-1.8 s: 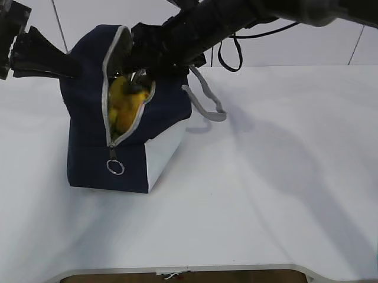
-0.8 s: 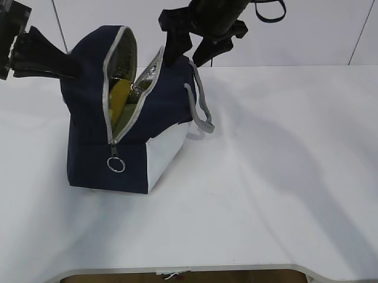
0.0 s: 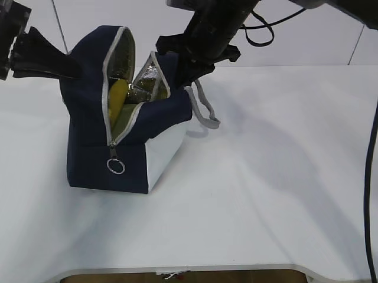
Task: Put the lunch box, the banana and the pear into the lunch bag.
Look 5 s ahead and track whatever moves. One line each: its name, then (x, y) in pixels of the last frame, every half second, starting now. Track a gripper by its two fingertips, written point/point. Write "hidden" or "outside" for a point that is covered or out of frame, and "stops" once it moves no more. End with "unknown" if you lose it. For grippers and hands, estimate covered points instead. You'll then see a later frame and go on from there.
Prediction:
navy and white lunch bag: (125, 111) (161, 102) (170, 109) (180, 115) (185, 119) stops
yellow banana: (118, 101) (168, 91) hidden hidden hidden hidden hidden hidden hidden hidden hidden
green lunch box: (125, 121) (163, 112) hidden hidden hidden hidden hidden hidden hidden hidden hidden
robot's left gripper: (76, 72)/(76, 72) (117, 65)/(117, 65) (134, 70)/(134, 70) (140, 84)/(145, 80) (112, 79)/(125, 68) (46, 77)/(65, 76) (38, 61)/(57, 60) stops
robot's right gripper: (179, 84)/(181, 84) (199, 40)/(199, 40) (212, 56)/(212, 56) (200, 57)/(223, 52) (194, 5)/(225, 5) (223, 6)/(256, 3) (271, 30)/(306, 18) (224, 87)/(252, 62) (193, 183)/(221, 168) (206, 199)/(231, 181) (198, 206)/(222, 185)

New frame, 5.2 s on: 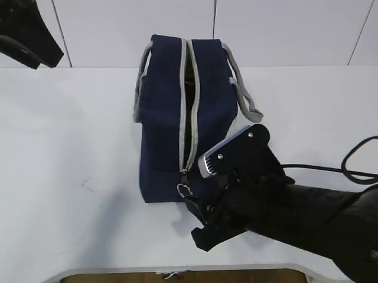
navy and white lunch bag: (185, 119) (186, 119) (186, 119) (186, 119) (186, 119) (186, 119) (186, 119) (186, 119) (185, 116) (181, 111) (177, 109)
robot's left gripper: (40, 61)/(57, 60) (40, 61)/(56, 60) (40, 61)/(56, 60) (40, 61)/(56, 60) (41, 61)/(56, 60) (41, 61)/(55, 60) (41, 61)/(55, 60) (41, 61)/(55, 60) (41, 61)/(55, 60) (43, 79)/(57, 78) (63, 135)/(74, 138)
robot's right gripper: (191, 203)/(215, 183) (181, 202)/(204, 183) (173, 208)/(194, 190) (173, 208)/(194, 190) (177, 205)/(190, 193) (180, 202)/(187, 196) (187, 200)/(188, 200) (193, 188)/(194, 187) (185, 161)/(186, 160) (176, 126)/(177, 126) (167, 82)/(168, 82)

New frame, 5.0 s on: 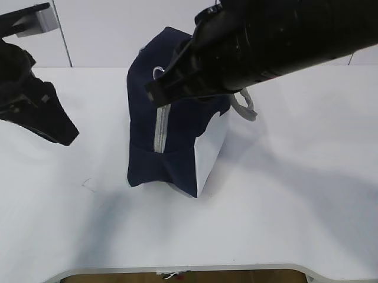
navy and white lunch bag: (177, 109) (176, 109) (172, 111) (169, 114) (161, 119) (155, 121) (154, 122) (147, 122) (138, 128) (140, 140) (142, 147)
robot's left gripper: (63, 135)/(74, 138) (98, 119)/(109, 126) (118, 112)/(128, 119) (130, 121)/(131, 122) (112, 119)/(112, 119) (102, 127)/(102, 127) (96, 131)/(96, 131) (83, 125)/(83, 125) (66, 125)/(66, 125) (46, 78)/(59, 83) (95, 52)/(111, 57)
robot's right gripper: (167, 82)/(168, 82) (169, 75)/(169, 75) (158, 65)/(159, 65) (158, 57)/(158, 57) (164, 45)/(165, 45) (166, 19)/(167, 19) (204, 17)/(205, 17) (227, 26)/(228, 26) (221, 57)/(222, 57) (221, 66)/(222, 66) (218, 67)/(219, 67)

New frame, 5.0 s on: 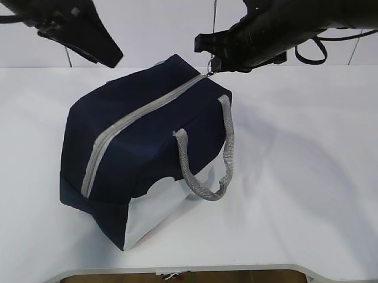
navy and white lunch bag: (142, 148) (142, 149) (139, 144) (134, 144) (128, 146) (123, 147) (126, 149) (130, 151) stops
robot's left gripper: (102, 56)/(117, 60) (133, 68)/(152, 74) (148, 70)/(159, 73) (150, 79)/(150, 79) (138, 71)/(138, 71) (135, 67)/(135, 68) (141, 79)/(142, 80) (132, 74)/(146, 79) (100, 34)/(119, 38) outside/(5, 12) outside
robot's right gripper: (218, 67)/(218, 67) (216, 67)/(217, 68) (216, 67)/(216, 68) (217, 64)/(217, 64) (214, 83)/(214, 83) (212, 94)/(213, 94) (205, 79)/(223, 79) (215, 53)/(238, 49) (221, 25)/(244, 21) (292, 18)/(320, 13) outside

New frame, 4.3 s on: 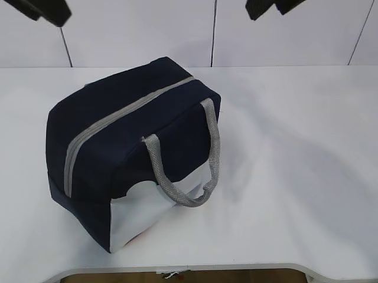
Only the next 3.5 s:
robot's left gripper: (41, 12)/(62, 17) outside outside stops
robot's right gripper: (252, 12)/(278, 8) (351, 43)/(377, 36) outside/(318, 31) outside stops

